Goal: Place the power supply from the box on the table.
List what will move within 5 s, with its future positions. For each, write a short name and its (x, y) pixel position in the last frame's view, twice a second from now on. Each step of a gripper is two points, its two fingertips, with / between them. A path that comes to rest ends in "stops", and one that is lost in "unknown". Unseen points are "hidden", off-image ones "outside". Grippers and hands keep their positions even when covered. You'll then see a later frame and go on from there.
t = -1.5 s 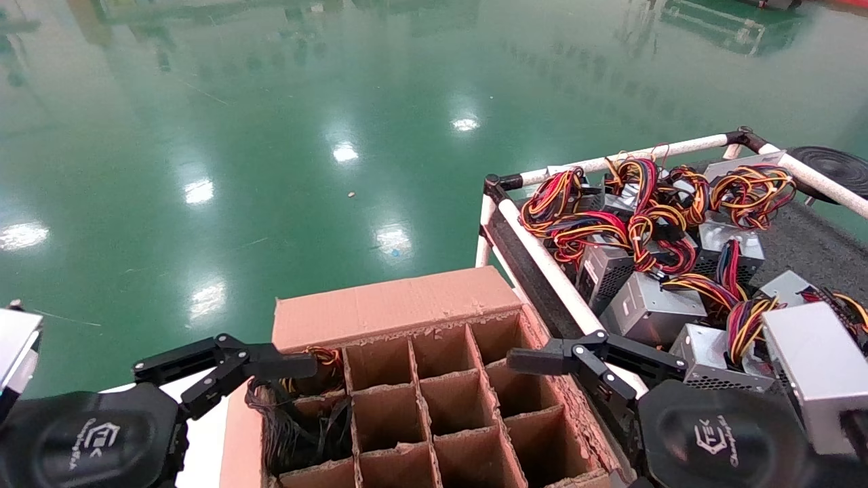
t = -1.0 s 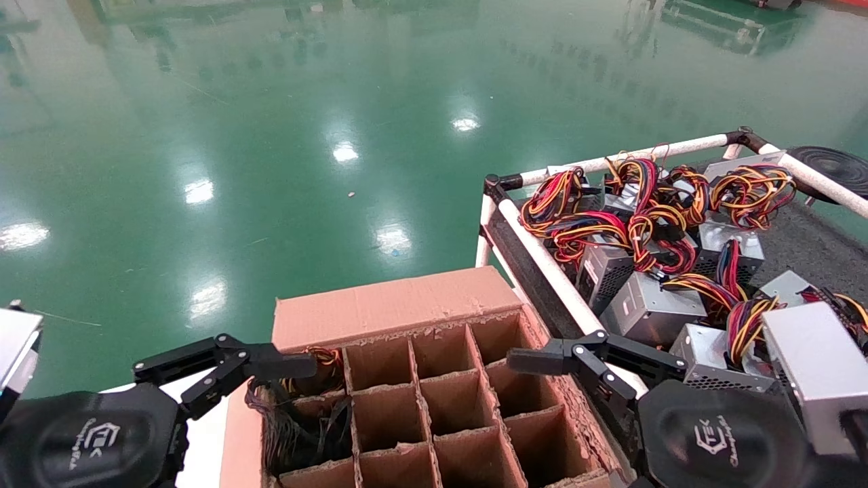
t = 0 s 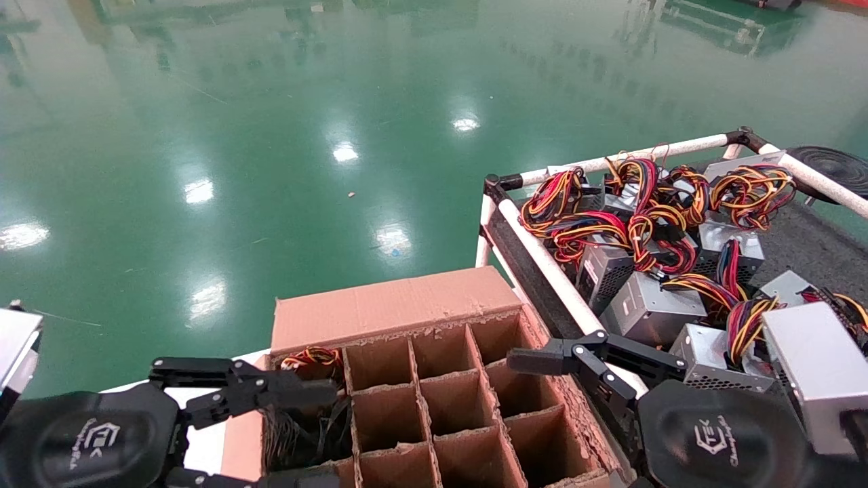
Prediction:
left gripper: (335, 392)/(336, 479) (337, 408)/(338, 462) (340, 424)/(340, 445) (340, 413)/(342, 452) (330, 386)/(330, 479) (322, 372)/(317, 487) (318, 368)/(314, 487) stops
right gripper: (509, 359)/(526, 487) (509, 359)/(526, 487) (509, 359)/(526, 487) (406, 374)/(413, 487) (360, 412)/(364, 487) (320, 416)/(319, 484) (300, 406)/(289, 474) (279, 396)/(260, 464) (262, 410)/(232, 476) (255, 420)/(223, 480) (255, 423)/(225, 474)

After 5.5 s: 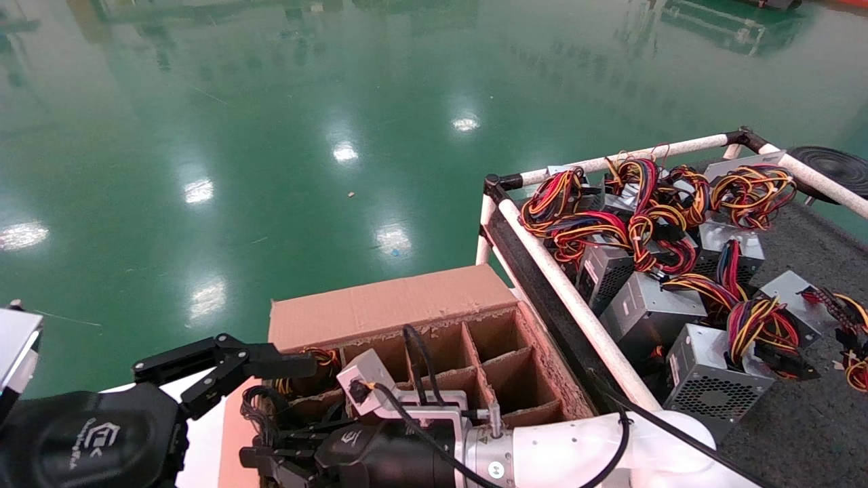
silver power supply with black cables: (311, 442) (311, 439) (314, 432) (317, 425) (320, 418) (382, 348) (463, 220) (589, 167) (706, 133) (809, 124) (829, 165)
right gripper: (252, 442)/(241, 457) (248, 419)/(240, 426) (267, 374)/(258, 381) (286, 329)/(276, 337) (305, 285)/(294, 293) (370, 107)/(358, 118) (490, 9)/(477, 12) (648, 0)/(636, 0) outside outside outside

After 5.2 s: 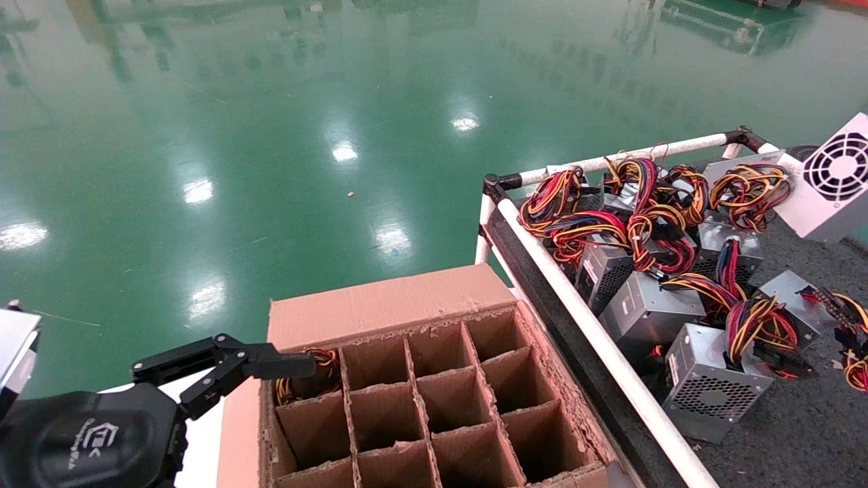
silver power supply with black cables: (837, 182) (819, 212) (801, 241) (792, 255) stops
right gripper: outside outside (852, 106)/(838, 113) (837, 115)/(823, 121) (812, 130)/(799, 136) (799, 139)/(780, 144) (803, 139)/(770, 141) (806, 139)/(760, 137) (781, 135)/(730, 136) (713, 125)/(669, 138) (658, 118)/(620, 140)

